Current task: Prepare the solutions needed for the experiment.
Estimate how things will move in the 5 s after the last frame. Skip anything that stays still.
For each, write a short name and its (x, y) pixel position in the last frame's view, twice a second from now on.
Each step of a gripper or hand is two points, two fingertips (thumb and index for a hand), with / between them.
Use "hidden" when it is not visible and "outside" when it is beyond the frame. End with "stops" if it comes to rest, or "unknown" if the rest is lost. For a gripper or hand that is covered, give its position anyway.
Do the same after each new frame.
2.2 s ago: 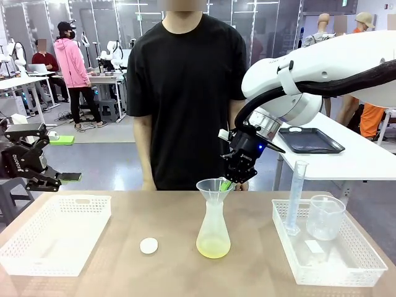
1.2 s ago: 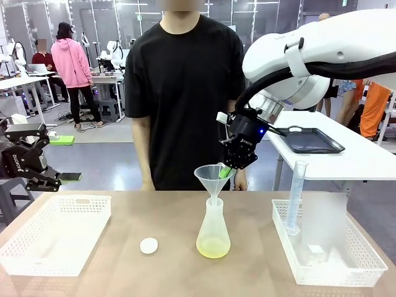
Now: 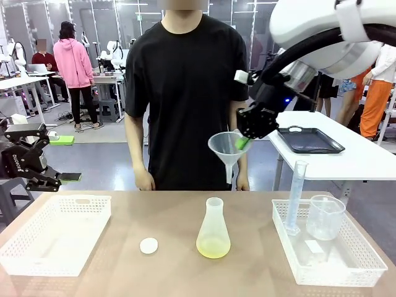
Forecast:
clear plastic funnel: (229, 152) (290, 153) (328, 155) (331, 158) (330, 170) (329, 210) (324, 225) (323, 236) (326, 243) (329, 246) (330, 245)
conical flask with yellow liquid: (213, 230) (213, 230) (213, 225) (210, 214) (204, 208) (194, 194) (186, 186) (188, 185) (187, 182) (184, 179) (187, 176)
white screw cap: (148, 246) (148, 246) (148, 246) (148, 246) (148, 246) (148, 246) (148, 246) (162, 196) (177, 156) (183, 152) (185, 151)
hand on the left: (154, 188)/(149, 194) (193, 194)/(187, 209) (214, 193)/(211, 213) (208, 184)/(211, 200) (201, 178)/(205, 195) (191, 165)/(195, 180) (171, 166)/(154, 197) (169, 158)/(160, 183) (176, 149)/(176, 162) (184, 146)/(183, 151) (193, 142)/(188, 148)
hand on the right: (238, 190)/(243, 194) (239, 187)/(241, 191) (239, 185)/(239, 189) (240, 185)/(240, 189) (240, 186)/(240, 190) (214, 168)/(223, 175) (197, 162)/(195, 173) (194, 160)/(190, 173) (193, 158)/(188, 170) (190, 156)/(184, 166) (192, 154)/(187, 165)
robot's right gripper: (241, 147)/(240, 147) (309, 144)/(308, 143) (349, 156)/(347, 155) (348, 156)/(347, 156) (346, 171)/(345, 170) (346, 213)/(344, 212) (341, 229)/(340, 228) (336, 231)/(332, 228) (342, 235)/(324, 222) stops

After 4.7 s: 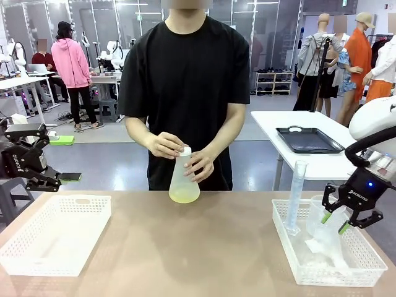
conical flask with yellow liquid: (184, 178) (189, 176) (192, 175) (191, 175) (190, 176) (181, 207) (178, 228) (179, 231) stops
white screw cap: (184, 151) (186, 150) (189, 149) (187, 150) (186, 151) (179, 179) (177, 200) (177, 204) stops
hand on the left: (186, 146)/(183, 150) (197, 139)/(191, 146) (198, 138)/(189, 147) (200, 143)/(188, 153) (187, 147)/(184, 156) (178, 174)/(176, 186) (182, 193)/(166, 211) (175, 187)/(165, 199) (184, 183)/(183, 187) (215, 186)/(216, 192) (268, 206)/(272, 218)
hand on the right: (191, 155)/(184, 166) (194, 153)/(188, 165) (197, 152)/(192, 163) (195, 152)/(189, 163) (194, 154)/(189, 164) (216, 166)/(215, 173) (226, 174)/(227, 179) (224, 176)/(226, 181) (226, 173)/(229, 180) (240, 168)/(238, 172) (264, 171)/(264, 177)
robot's left gripper: (77, 143)/(83, 174) (77, 143)/(83, 174) (77, 143)/(83, 174) (77, 143)/(83, 174) (77, 143)/(83, 174) (77, 143)/(83, 174) (77, 143)/(83, 174) (77, 143)/(83, 174) (77, 143)/(83, 174) (77, 143)/(83, 174) (98, 145)/(102, 174)
robot's right gripper: (341, 234)/(325, 224) (341, 234)/(325, 224) (340, 233)/(325, 223) (310, 200)/(297, 189) (298, 176)/(287, 158) (303, 173)/(297, 142) (305, 159)/(306, 126) stops

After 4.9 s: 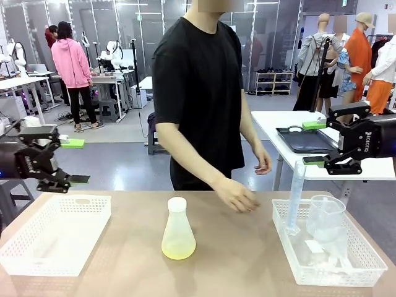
clear plastic funnel: (331, 245) (331, 245) (323, 214) (315, 178) (308, 141) (313, 130) (314, 134) stops
white perforated basket: (326, 244) (326, 244) (317, 215) (308, 179) (302, 144) (308, 131) (308, 136) stops
clear graduated cylinder: (295, 199) (295, 199) (290, 175) (286, 147) (284, 120) (293, 112) (295, 116) stops
clear plastic beaker: (325, 217) (325, 217) (317, 192) (309, 162) (302, 131) (309, 123) (311, 126) stops
hand on the left: (255, 194)/(258, 205) (321, 252)/(328, 267) (314, 221)/(321, 234) (305, 179)/(308, 189) (305, 144)/(306, 152) (314, 132)/(312, 138) (314, 137)/(312, 143) (309, 148)/(310, 154) (305, 151)/(308, 156) (303, 152)/(306, 157) (302, 153)/(305, 158)
hand on the right: (259, 166)/(256, 172) (283, 190)/(297, 198) (290, 178)/(302, 184) (287, 153)/(296, 158) (280, 126)/(292, 130) (288, 116)/(298, 121) (289, 121)/(298, 123) (282, 125)/(293, 122) (279, 126)/(290, 121) (274, 128)/(282, 127) (272, 129)/(280, 129)
robot's left gripper: (89, 146)/(94, 177) (133, 142)/(135, 159) (138, 151)/(140, 158) (137, 150)/(139, 157) (135, 162)/(142, 158) (132, 174)/(147, 164) (132, 173)/(147, 163) (136, 185)/(154, 174) (135, 205)/(156, 194) (138, 206)/(159, 194) (152, 214)/(172, 200)

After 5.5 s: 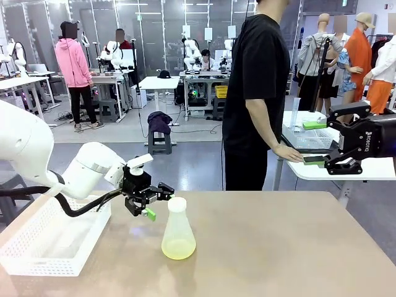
conical flask with yellow liquid: (179, 231) (179, 231) (179, 231) (179, 231) (179, 231) (179, 231) (177, 232) (172, 231) (168, 225) (160, 200) (143, 162)
white screw cap: (177, 204) (177, 204) (177, 204) (177, 204) (177, 204) (177, 204) (176, 204) (174, 202) (172, 197) (161, 172) (139, 135)
robot's left gripper: (158, 217)/(178, 203) (159, 220)/(182, 207) (168, 221)/(191, 209) (170, 220)/(193, 209) (170, 219)/(194, 210) (170, 221)/(192, 215) (176, 220)/(190, 216) (182, 218)/(188, 216) (178, 216)/(185, 214) (176, 193)/(183, 191) (153, 152)/(160, 149)

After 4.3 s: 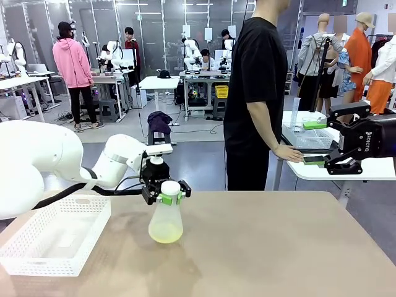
conical flask with yellow liquid: (167, 215) (150, 177) (124, 157) (84, 166) (64, 182) (66, 197) (61, 208) (60, 216) (60, 222) stops
white screw cap: (170, 187) (148, 150) (117, 131) (71, 139) (52, 156) (54, 171) (51, 183) (51, 191) (51, 197) stops
robot's left gripper: (176, 205)/(183, 203) (166, 169)/(173, 166) (131, 139)/(137, 134) (90, 154)/(96, 149) (73, 169)/(78, 164) (74, 183)/(78, 178) (69, 194)/(73, 189) (68, 205)/(73, 200) (67, 208)/(72, 203) (66, 209)/(72, 202) (56, 214)/(72, 198)

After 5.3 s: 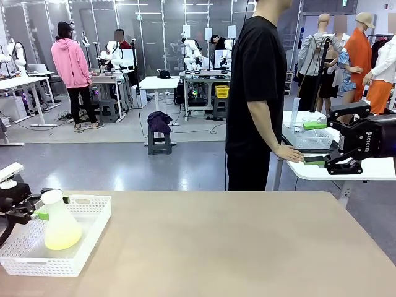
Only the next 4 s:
robot's left gripper: (51, 217)/(69, 201) (43, 216)/(63, 198) (44, 216)/(64, 198) (42, 214)/(61, 196) (20, 203)/(38, 184) (20, 172)/(41, 166) (19, 140)/(39, 160) (22, 137)/(40, 164) (20, 137)/(38, 164)

